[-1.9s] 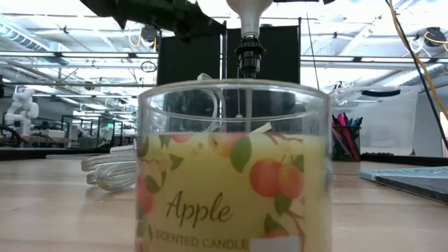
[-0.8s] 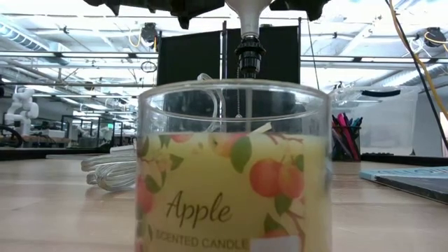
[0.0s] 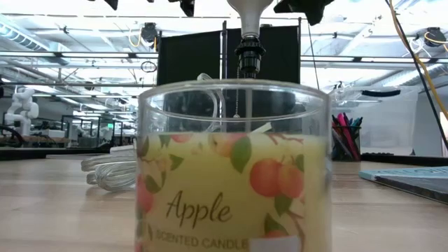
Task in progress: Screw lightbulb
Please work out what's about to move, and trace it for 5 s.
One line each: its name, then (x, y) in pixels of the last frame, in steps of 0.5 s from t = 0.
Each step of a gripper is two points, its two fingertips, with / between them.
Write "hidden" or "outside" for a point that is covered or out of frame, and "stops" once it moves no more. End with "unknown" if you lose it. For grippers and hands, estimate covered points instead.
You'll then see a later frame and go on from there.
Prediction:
white lightbulb: (250, 4) (249, 4) (248, 6) (246, 6) (246, 6) (244, 7) (244, 7) (244, 7) (245, 7) (244, 7) (242, 7)
robot's left gripper: outside outside (223, 14)/(223, 14) outside outside (219, 8)/(219, 8) (218, 6)/(218, 6) outside outside (219, 10)/(219, 10) (218, 12)/(218, 12)
robot's right gripper: (276, 9)/(276, 9) (276, 3)/(276, 3) outside (275, 11)/(275, 11) (271, 7)/(271, 7) outside (270, 1)/(270, 1) (271, 19)/(271, 19) (267, 11)/(267, 11) (269, 1)/(269, 1) outside

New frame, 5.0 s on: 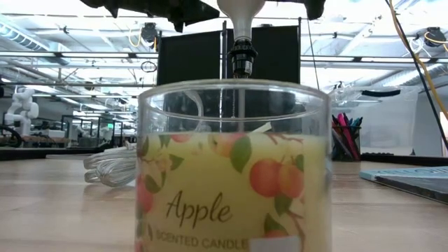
white lightbulb: (242, 7) (242, 7) (241, 8) (241, 8) (232, 8) stops
lamp base with socket, pull chain and cord: (242, 117) (242, 117) (240, 117) (237, 117) (231, 118) stops
robot's left gripper: (218, 13)/(218, 13) outside outside (220, 13)/(220, 13) (218, 21)/(218, 21) outside outside outside (208, 21)/(208, 21) (206, 6)/(206, 6) outside
robot's right gripper: outside (268, 17)/(268, 17) (265, 10)/(265, 10) (267, 2)/(267, 2) outside (262, 13)/(262, 13) (256, 18)/(256, 18) (255, 14)/(255, 14) (254, 0)/(254, 0) (255, 12)/(255, 12) (255, 23)/(255, 23)

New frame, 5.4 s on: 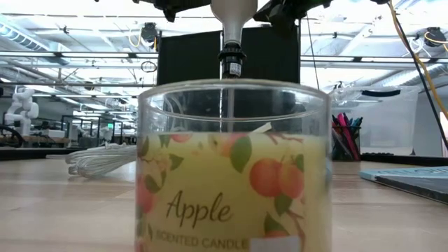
robot's left gripper: (210, 5)/(210, 5) (205, 27)/(205, 27) outside outside (207, 20)/(207, 20) (201, 4)/(201, 4) outside (207, 11)/(207, 11) (206, 15)/(206, 15) outside outside
robot's right gripper: (255, 15)/(255, 15) (253, 6)/(253, 6) (254, 29)/(254, 29) (251, 19)/(252, 17) (251, 7)/(251, 6) (252, 15)/(253, 14) (255, 17)/(256, 16) (255, 9)/(255, 7) (252, 8)/(253, 7) (254, 25)/(254, 23) (253, 14)/(253, 12)

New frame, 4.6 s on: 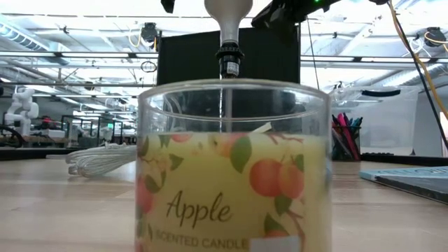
robot's left gripper: outside (205, 1)/(205, 1) (203, 16)/(203, 16) outside outside (209, 8)/(209, 8) (207, 18)/(207, 18) outside (205, 0)/(205, 0) (200, 24)/(200, 24) (200, 42)/(200, 42)
robot's right gripper: (253, 23)/(254, 21) (253, 12)/(254, 11) outside (250, 27)/(250, 26) (249, 22)/(250, 20) (251, 17)/(252, 15) (247, 13)/(247, 11) (250, 29)/(250, 27) (249, 17)/(249, 15) (247, 5)/(247, 3) (247, 24)/(249, 24)

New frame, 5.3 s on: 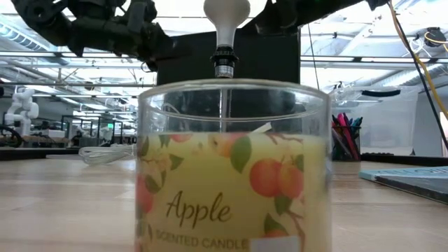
robot's left gripper: (193, 52)/(193, 51) (204, 68)/(205, 63) (197, 39)/(197, 39) (204, 18)/(204, 18) outside (200, 3)/(200, 3) (198, 30)/(198, 30) outside (202, 6)/(202, 6) (207, 28)/(207, 28) (203, 17)/(203, 17)
robot's right gripper: (241, 30)/(244, 32) (241, 49)/(245, 51) (245, 56)/(247, 54) (243, 40)/(243, 39) (245, 31)/(245, 31) (243, 20)/(243, 20) (243, 8)/(243, 8) (252, 24)/(252, 24) (247, 16)/(247, 16) (245, 11)/(245, 11) (250, 25)/(250, 25)

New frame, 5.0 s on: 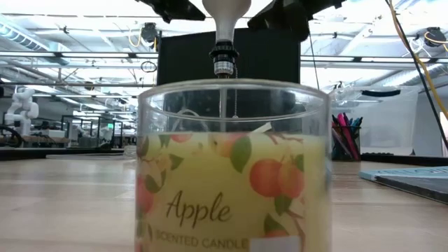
white lightbulb: (226, 6) (226, 4) (226, 4) (226, 4) (227, 4) (227, 6) (226, 6) (221, 6) (218, 7) stops
lamp base with socket, pull chain and cord: (223, 116) (222, 115) (222, 115) (222, 115) (222, 115) (222, 115) (221, 115) (220, 116) (216, 116) stops
robot's left gripper: (203, 19)/(203, 19) (188, 3)/(188, 3) outside outside outside outside (199, 6)/(199, 6) outside (195, 3)/(195, 3) outside outside
robot's right gripper: (249, 23)/(249, 23) (254, 22)/(254, 22) (261, 12)/(261, 12) outside outside outside (253, 2)/(253, 2) (245, 4)/(245, 4) (243, 2)/(243, 2) (248, 11)/(248, 11) (248, 5)/(248, 5)

